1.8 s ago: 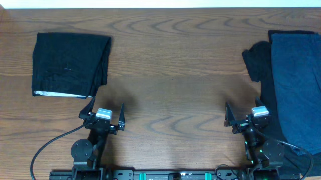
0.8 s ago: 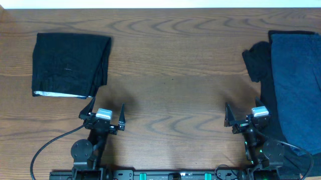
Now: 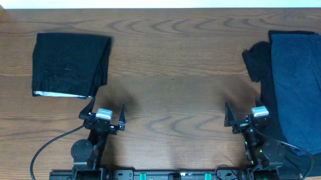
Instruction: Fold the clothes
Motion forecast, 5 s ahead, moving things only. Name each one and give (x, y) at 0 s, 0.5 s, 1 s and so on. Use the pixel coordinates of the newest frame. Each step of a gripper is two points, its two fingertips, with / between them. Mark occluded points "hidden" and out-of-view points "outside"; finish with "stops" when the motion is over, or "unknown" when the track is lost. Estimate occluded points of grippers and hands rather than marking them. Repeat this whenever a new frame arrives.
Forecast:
robot's right gripper: (227, 104)/(254, 98) (227, 104)/(254, 98) (227, 104)/(254, 98) (228, 103)/(255, 98) (229, 102)/(256, 97) (246, 97)/(278, 94) (259, 55)/(295, 56) (283, 15)/(317, 20) (286, 23)/(306, 27) (270, 37)/(286, 38) (273, 39)/(289, 41)

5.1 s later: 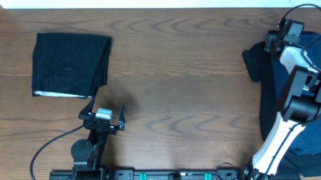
blue shorts: (299, 93) (299, 93) (299, 93) (300, 93) (297, 88) (289, 81) (249, 85) (225, 90) (217, 93) (209, 95) (201, 97)
black high-neck shirt: (288, 96) (288, 96) (288, 96) (288, 96) (288, 96) (287, 96) (284, 94) stops
robot's right gripper: (271, 41)/(287, 43) (270, 42)/(283, 44) (274, 41)/(280, 42) (277, 40)/(277, 40) (294, 24)/(294, 24) (271, 11)/(271, 11) (195, 42)/(195, 42) (153, 76)/(153, 76) (142, 90)/(142, 90) (137, 97)/(137, 97) (130, 106)/(135, 100)

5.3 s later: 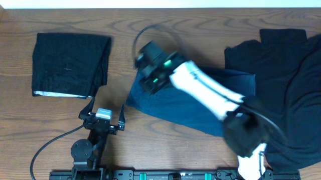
blue shorts: (197, 98) (197, 98) (197, 98) (193, 99) (188, 100) (183, 102) (178, 104) stops
robot's right gripper: (143, 91)/(152, 84) (221, 67)/(221, 67) (221, 85)/(221, 85) (202, 87)/(202, 87) (191, 89)/(191, 89) (176, 95)/(176, 95) (176, 88)/(176, 88) (229, 78)/(229, 78) (249, 89)/(249, 89) (259, 83)/(259, 83) (242, 84)/(242, 84)

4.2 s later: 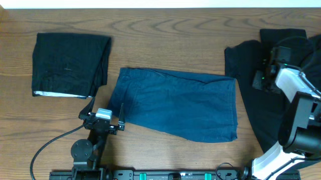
robot's right gripper: (262, 86)/(262, 86) (247, 80)/(247, 80) (237, 86)/(237, 86) (257, 85)/(257, 85) (270, 79)/(270, 79) (255, 78)/(255, 78) (242, 75)/(242, 75) (248, 56)/(252, 57) (257, 49)/(266, 51) (256, 89)/(256, 89) (263, 107)/(263, 107)

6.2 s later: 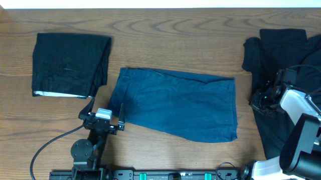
blue shorts: (177, 104) (177, 104) (177, 104) (177, 104) (177, 104) (177, 103) (177, 100) (177, 96) stops
robot's left gripper: (97, 96)/(125, 103) (97, 96)/(125, 103) (97, 96)/(125, 103) (97, 96)/(125, 103) (97, 96)/(125, 103) (104, 97)/(130, 106) (101, 76)/(128, 84) (109, 71)/(132, 75) (112, 68)/(130, 71) (117, 67)/(134, 68) (118, 70)/(136, 71)
robot's right gripper: (254, 106)/(254, 106) (265, 104)/(266, 105) (253, 78)/(255, 79) (222, 92)/(223, 92) (219, 97)/(219, 97) (222, 93)/(222, 93) (223, 92)/(223, 92) (220, 76)/(220, 76) (216, 78)/(220, 78) stops

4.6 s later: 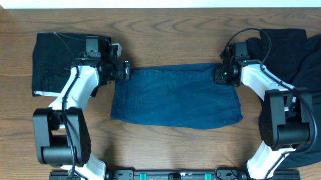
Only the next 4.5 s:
robot's left gripper: (117, 67)/(135, 67) (119, 71)/(136, 71) (122, 71)/(132, 71) (126, 72)/(127, 72) stops
robot's right gripper: (215, 78)/(219, 79) (214, 78)/(219, 79) (214, 78)/(219, 79) (214, 83)/(220, 84) (227, 69)/(234, 69) (226, 66)/(235, 67) (220, 66)/(229, 67) (220, 64)/(228, 65) (221, 65)/(228, 66) (221, 67)/(227, 67)

